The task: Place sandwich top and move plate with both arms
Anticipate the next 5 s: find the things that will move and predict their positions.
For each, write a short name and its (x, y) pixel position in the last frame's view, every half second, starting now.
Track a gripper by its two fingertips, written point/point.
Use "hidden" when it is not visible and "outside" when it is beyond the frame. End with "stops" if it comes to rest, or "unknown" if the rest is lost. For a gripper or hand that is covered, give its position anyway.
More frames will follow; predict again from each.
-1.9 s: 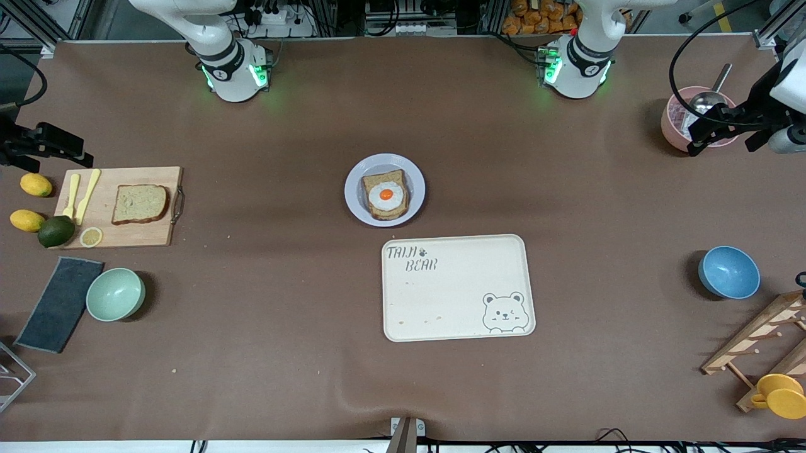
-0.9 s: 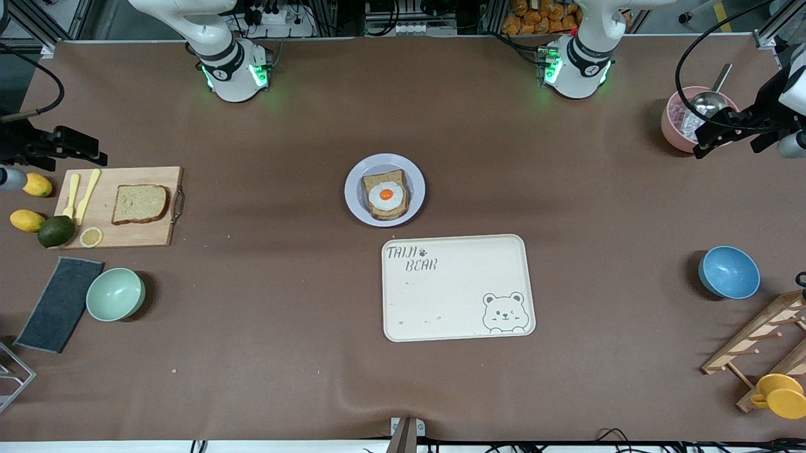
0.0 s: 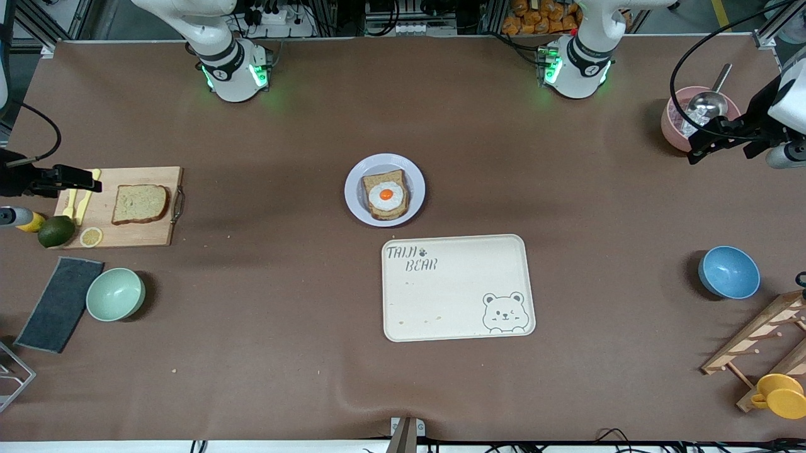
plain bread slice: (140, 204) (140, 204) (140, 204) (140, 204) (140, 204) (140, 204) (140, 204) (141, 205) (143, 206) (146, 206) (171, 198)
robot's left gripper: (691, 160)/(743, 155) (691, 160)/(742, 155) (689, 160)/(740, 155) (679, 163)/(729, 159) (671, 172)/(720, 169) (656, 182)/(704, 179) (653, 182)/(701, 180) (654, 182)/(701, 180) (639, 182)/(682, 181) (599, 198)/(630, 196) (576, 199)/(601, 205)
robot's right gripper: (58, 193)/(99, 188) (58, 201)/(94, 195) (73, 200)/(105, 195) (85, 202)/(112, 197) (99, 203)/(119, 199) (109, 204)/(125, 200) (117, 206)/(130, 202) (122, 206)/(128, 204) (122, 208)/(125, 207) (121, 207)/(123, 206) (143, 198)/(146, 197)

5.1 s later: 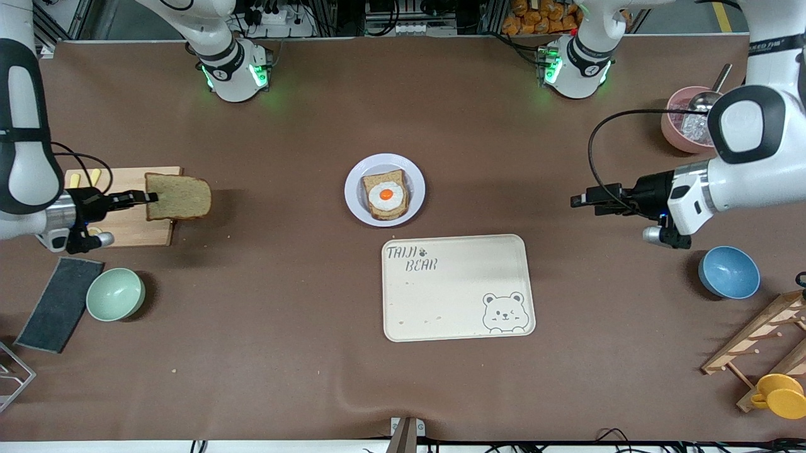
plain bread slice: (178, 196) (228, 194) (279, 192) (326, 191) (372, 190) (385, 191) stops
robot's left gripper: (573, 202)/(595, 210) (553, 205)/(570, 211) (532, 213)/(550, 217) (506, 220)/(522, 222) (493, 218)/(506, 220) (480, 212)/(493, 213) (454, 210)/(466, 211) (448, 198)/(457, 203) (443, 187)/(450, 194) (431, 183)/(436, 188) (429, 185)/(433, 190)
robot's right gripper: (152, 198)/(155, 197) (201, 193)/(203, 192) (258, 190)/(261, 190) (320, 193)/(323, 192) (359, 189)/(362, 188) (362, 190)/(369, 188) (348, 193)/(370, 189) (302, 196)/(323, 192) (222, 204)/(247, 200) (143, 222)/(172, 212) (101, 233)/(139, 218)

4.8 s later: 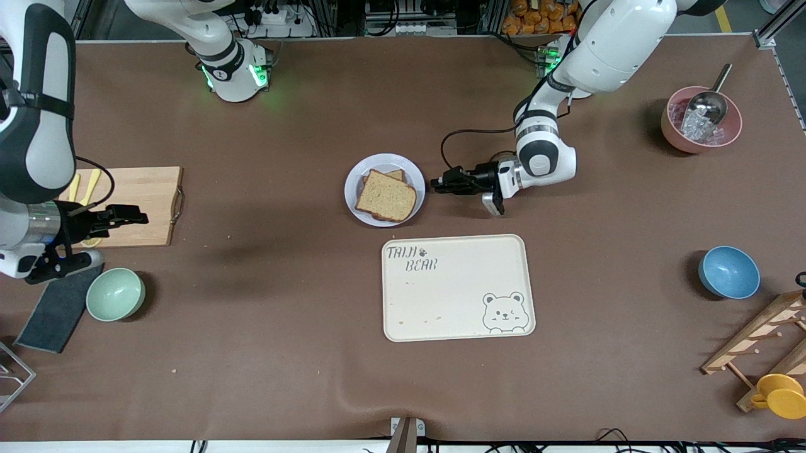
plain bread slice: (385, 195) (385, 195) (385, 195) (385, 195) (385, 195) (384, 197) (380, 202) (376, 206) (376, 213) (380, 222) (390, 240)
round white plate: (384, 190) (384, 190) (384, 190) (384, 190) (384, 190) (383, 191) (380, 195) (377, 199) (375, 205) (376, 214) (385, 232)
bread slice with egg topping: (385, 195) (385, 195) (385, 195) (385, 195) (385, 195) (384, 196) (381, 200) (378, 204) (376, 210) (377, 219) (385, 237)
robot's left gripper: (431, 184)/(435, 188) (427, 187)/(431, 191) (417, 186)/(420, 190) (417, 187)/(419, 190) (417, 188)/(419, 189) (418, 188)/(418, 189) (417, 190)/(417, 190) (412, 197)/(412, 197) (408, 199)/(409, 199) (413, 208)/(413, 209) (424, 223)/(424, 223)
robot's right gripper: (109, 232)/(145, 219) (93, 233)/(132, 217) (83, 201)/(127, 196) (39, 150)/(91, 150) (57, 158)/(105, 159) (49, 163)/(98, 164) (39, 162)/(90, 163) stops

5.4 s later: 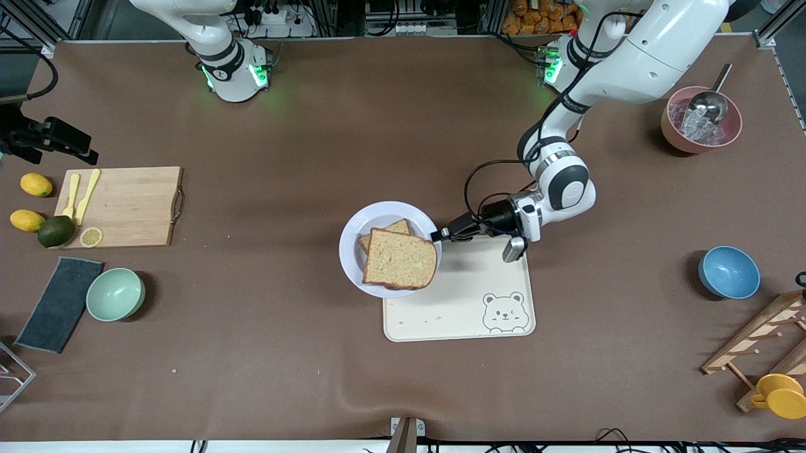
plain bread slice: (399, 259) (438, 289) (457, 295) (474, 301) stops
round white plate: (390, 249) (427, 275) (447, 283) (466, 289) stops
bread slice with egg topping: (392, 254) (427, 280) (447, 287) (465, 293) stops
robot's left gripper: (431, 238)/(431, 239) (468, 263)/(468, 264) (486, 276)/(486, 277) (506, 281)/(506, 281) (505, 280)/(505, 281) (503, 281)/(503, 282) (514, 276)/(514, 283) (553, 277)/(551, 285) (586, 285)/(596, 294) (599, 280)/(622, 290) (660, 235)/(702, 248)

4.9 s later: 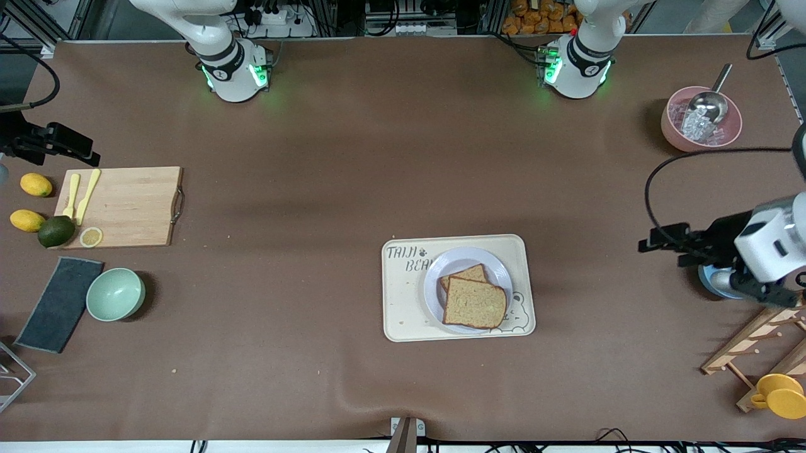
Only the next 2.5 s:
robot's left gripper: (642, 247)/(679, 260) (715, 195)/(774, 205) (746, 186)/outside (735, 176)/(797, 171) (715, 157)/(771, 151) (692, 146)/(745, 139)

